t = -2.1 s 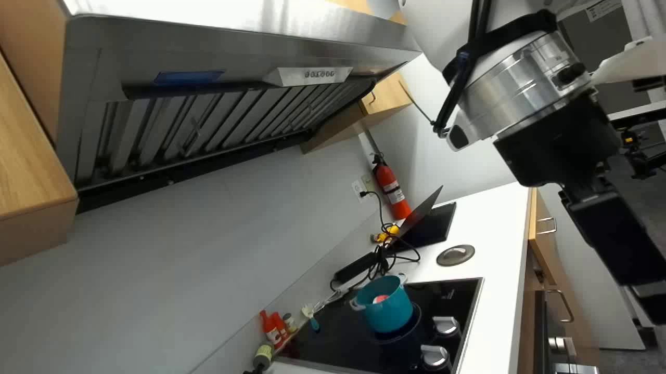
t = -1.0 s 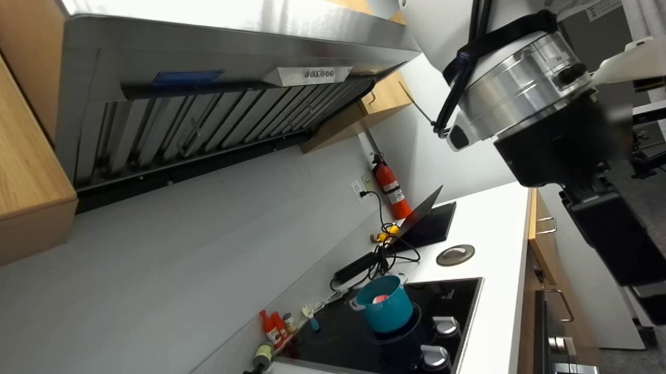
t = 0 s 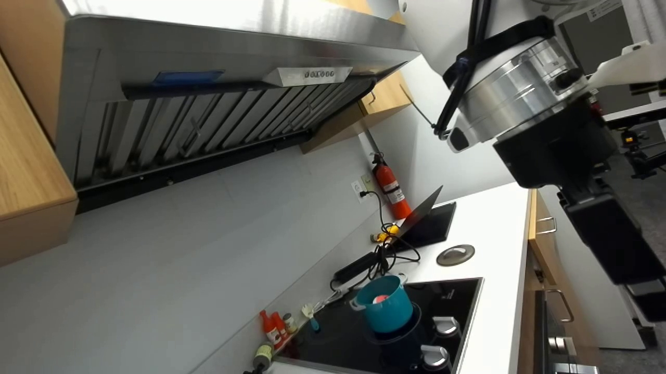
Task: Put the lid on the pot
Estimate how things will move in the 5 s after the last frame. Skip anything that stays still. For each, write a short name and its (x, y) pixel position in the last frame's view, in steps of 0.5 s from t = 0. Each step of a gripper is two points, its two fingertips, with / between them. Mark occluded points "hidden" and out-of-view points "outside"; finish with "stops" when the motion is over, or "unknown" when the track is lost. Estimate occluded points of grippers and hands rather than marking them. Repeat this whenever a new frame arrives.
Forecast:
gripper: (627, 257)/(663, 312) (588, 245)/(598, 287) (548, 230)/(540, 262) (531, 223)/(516, 251) (513, 221)/(495, 246) (495, 220)/(475, 243) (486, 221)/(465, 242) (486, 221)/(464, 242) (486, 221)/(464, 242) (484, 223)/(463, 245) (471, 225)/(451, 245)

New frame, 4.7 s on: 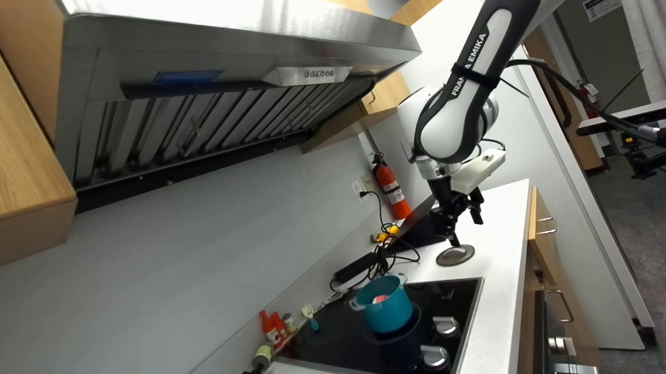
round glass pot lid: (455, 256) (455, 256) (455, 256) (455, 256) (455, 256) (455, 256) (453, 256) (451, 256) (447, 257) (440, 254) (431, 251)
gripper: (479, 224)/(458, 245) (466, 227)/(446, 247) (468, 231)/(452, 250) (466, 230)/(452, 248) (467, 240)/(455, 258) (460, 241)/(449, 259) (459, 249)/(451, 262) (455, 253)/(453, 256) (452, 253)/(451, 256) (441, 247)/(439, 250) (436, 246)/(434, 249)

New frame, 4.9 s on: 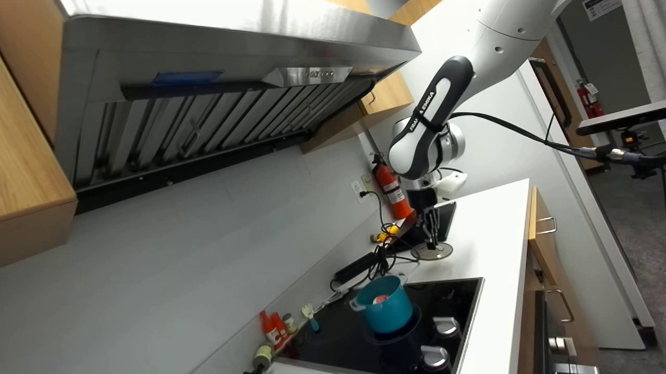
round glass pot lid: (432, 250) (427, 254) (415, 257) (401, 260) (388, 263) (381, 268) (379, 273) (379, 279) stops
gripper: (435, 246)/(434, 248) (432, 250)/(431, 252) (420, 251)/(418, 253) (403, 252)/(401, 254) (392, 258)/(390, 261) (385, 263)/(383, 265) (386, 271)/(384, 274) (384, 276)/(382, 278) stops

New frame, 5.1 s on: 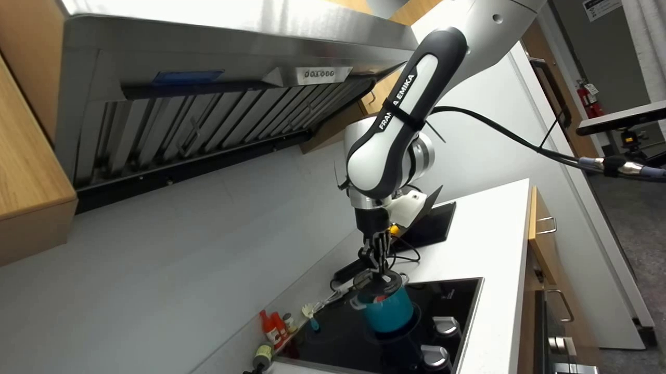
gripper: (382, 276)/(380, 280) (395, 273)/(386, 288) (395, 268)/(382, 288) (396, 264)/(384, 284) (401, 254)/(388, 273) (412, 251)/(401, 270) (426, 246)/(417, 264) (441, 243)/(435, 259) (460, 239)/(460, 253) (484, 229)/(493, 240) (500, 215)/(514, 223)

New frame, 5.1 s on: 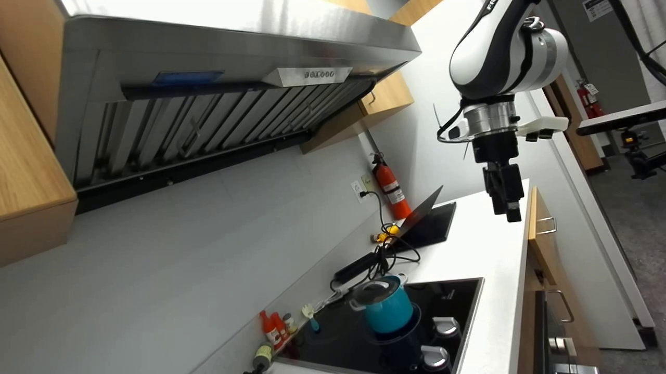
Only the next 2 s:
gripper: (502, 214)/(516, 221) (513, 205)/(528, 210) (521, 200)/(536, 202) (519, 192)/(532, 194) (518, 190)/(531, 192)

